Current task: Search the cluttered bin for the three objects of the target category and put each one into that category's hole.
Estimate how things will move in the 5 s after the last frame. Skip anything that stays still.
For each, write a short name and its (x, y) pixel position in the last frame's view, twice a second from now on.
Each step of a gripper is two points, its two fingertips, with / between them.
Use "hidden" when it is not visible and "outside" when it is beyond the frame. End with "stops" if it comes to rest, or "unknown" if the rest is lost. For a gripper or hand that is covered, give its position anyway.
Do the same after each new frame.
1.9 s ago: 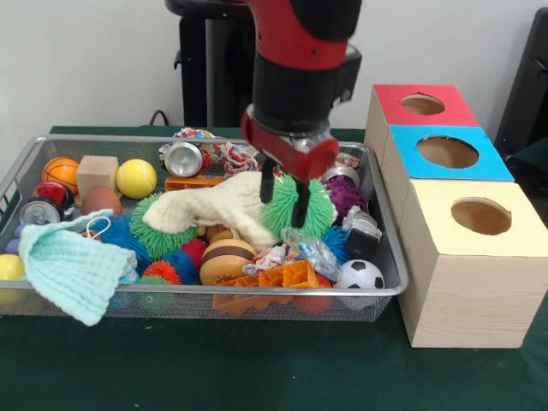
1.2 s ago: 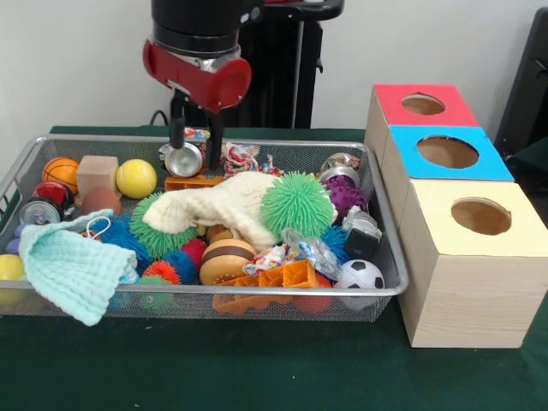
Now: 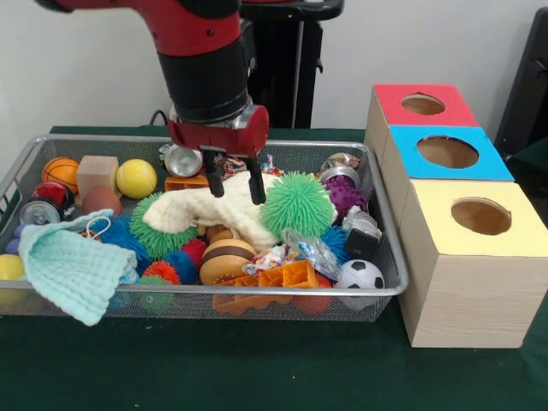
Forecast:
cream knitted cloth: (223, 206) (227, 214) (238, 222) (239, 222) (246, 217) (263, 207) (237, 209) (230, 210) stops
green spiky ball: (297, 206) (298, 206) (313, 209) (315, 209) (318, 208) (324, 206) (316, 208) stops
gripper: (249, 207)/(220, 204) (276, 233)/(247, 234) (303, 242)/(276, 247) (303, 242)/(276, 248) (315, 219)/(287, 227) (340, 190)/(310, 200) (372, 187)/(342, 198) (378, 188)/(348, 199) (373, 193)/(343, 204) (355, 215)/(324, 225) (332, 238)/(301, 246)

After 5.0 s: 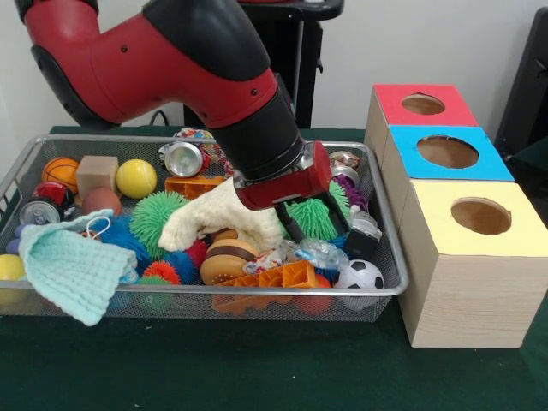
gripper: (334, 236)/(303, 244) (334, 241)/(304, 249) (335, 242)/(306, 250) (322, 215)/(289, 223) (315, 190)/(279, 198) (322, 192)/(286, 201) (317, 216)/(281, 224) (303, 230)/(266, 238) (302, 236)/(266, 244) (310, 253)/(276, 260) (317, 262)/(285, 269)

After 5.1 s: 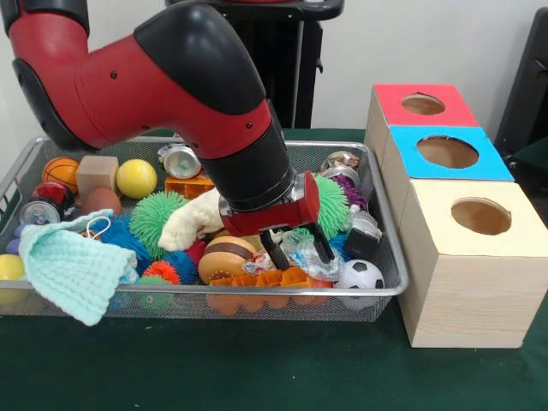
crushed clear plastic bottle: (313, 258) (311, 257) (308, 258) (307, 254) (300, 239) (295, 225) (295, 219) (291, 204) (295, 180) (302, 154) (316, 133)
orange plastic toy piece: (259, 290) (246, 291) (220, 294) stops
multicolored patterned cloth: (268, 264) (267, 262) (265, 259) (263, 260) (260, 258) (259, 256) (263, 255) (269, 257) (270, 260) stops
gripper: (318, 264)/(286, 270) (305, 267)/(299, 269) (302, 269)/(300, 269) (297, 260)/(295, 261) (292, 235)/(290, 236) (286, 228)/(284, 229) (292, 218)/(290, 219) (286, 200)/(284, 200) (295, 175)/(293, 176) (298, 152)/(296, 152) (321, 133)/(319, 133)

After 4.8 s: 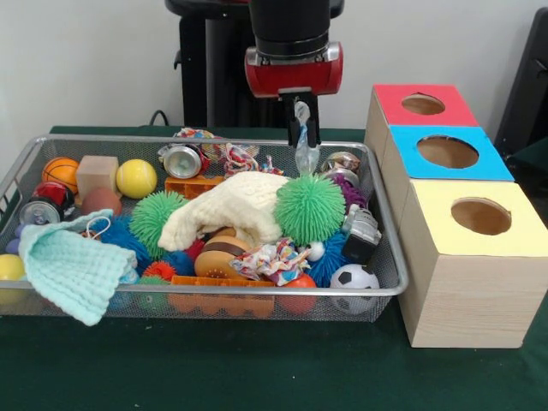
crushed clear plastic bottle: (305, 140) (334, 123) (390, 108) (416, 103) (410, 106) (421, 107) (437, 111) (448, 119) (449, 126) hidden hidden
gripper: (300, 147)/(298, 147) (331, 130)/(329, 130) (390, 116)/(388, 115) (411, 109)/(409, 109) (399, 114)/(397, 114) (413, 114)/(411, 113) (436, 114)/(434, 114) (440, 126)/(438, 125) (451, 141)/(419, 134) (447, 149)/(416, 141) (440, 148)/(410, 140)

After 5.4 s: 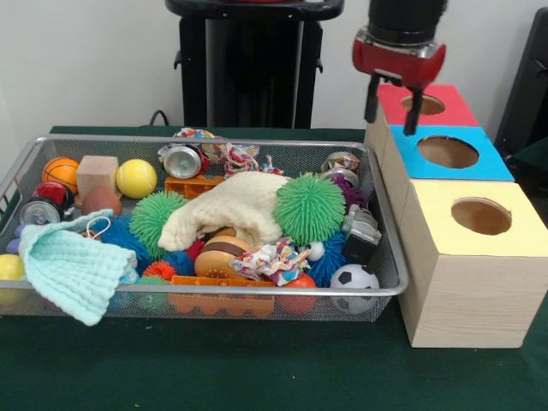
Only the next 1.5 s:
gripper: (389, 128)/(361, 118) (300, 99)/(278, 90) (219, 92)/(202, 83) (221, 98)/(200, 90)

